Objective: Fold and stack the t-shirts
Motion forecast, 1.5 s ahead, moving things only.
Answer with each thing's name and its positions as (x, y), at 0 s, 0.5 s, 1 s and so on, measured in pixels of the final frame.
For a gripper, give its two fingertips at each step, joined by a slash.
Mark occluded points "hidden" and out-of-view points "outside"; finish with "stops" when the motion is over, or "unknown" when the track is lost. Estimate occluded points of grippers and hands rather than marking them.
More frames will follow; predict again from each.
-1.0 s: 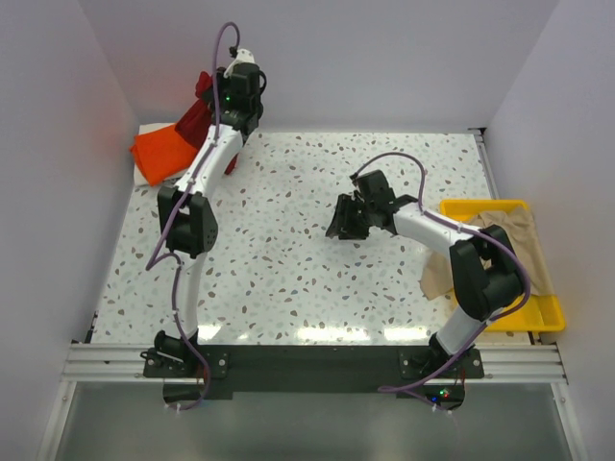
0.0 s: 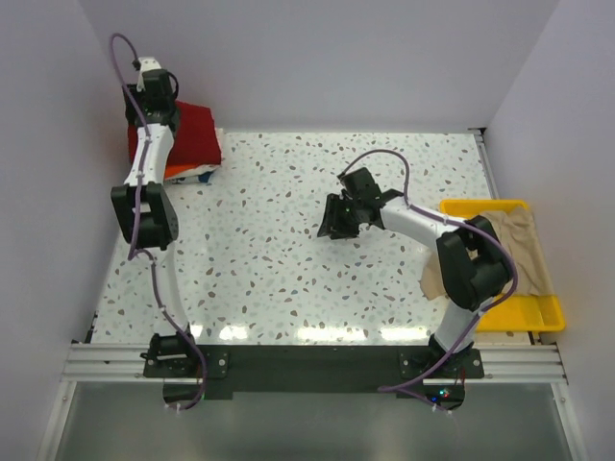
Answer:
robot's left gripper: (128, 114)/(145, 112) (137, 126)/(165, 118) (207, 155)/(235, 145) (254, 209)/(286, 206)
robot's right gripper: (319, 235)/(330, 237) (319, 234)/(331, 236) (327, 219)/(340, 220) (347, 211)/(361, 212)

